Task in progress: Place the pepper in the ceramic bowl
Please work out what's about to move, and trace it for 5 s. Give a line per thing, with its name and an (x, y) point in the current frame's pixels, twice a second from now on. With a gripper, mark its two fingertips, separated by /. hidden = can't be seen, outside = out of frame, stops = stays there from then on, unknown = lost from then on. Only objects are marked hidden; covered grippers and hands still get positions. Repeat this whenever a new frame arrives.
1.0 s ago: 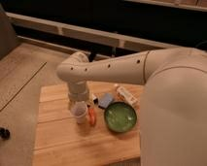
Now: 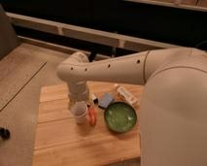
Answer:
robot's right gripper: (72, 109)/(92, 107) (72, 109)/(92, 107) (72, 109)/(92, 107) (75, 101)/(95, 98) (81, 93)/(100, 91) (87, 94)/(106, 92) (93, 95)/(111, 93) (93, 99)/(110, 97) (92, 100)/(108, 98) (89, 97)/(106, 92) (86, 100)/(102, 94)

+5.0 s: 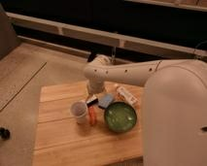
red pepper: (92, 116) (92, 116) (92, 116) (92, 116) (92, 116) (92, 112) (92, 108) (97, 105) (111, 105) (119, 104) (119, 104)
translucent plastic cup: (79, 112) (79, 112) (78, 113) (76, 115) (74, 117) stops
robot's right gripper: (86, 100)/(102, 94) (87, 104)/(103, 99) (85, 108)/(100, 104) (82, 112)/(97, 107) (81, 114)/(96, 109) (85, 114)/(92, 111) (88, 110)/(89, 109) (92, 94)/(93, 93) (113, 92)/(114, 92) (116, 98)/(121, 97) (109, 99)/(127, 97)

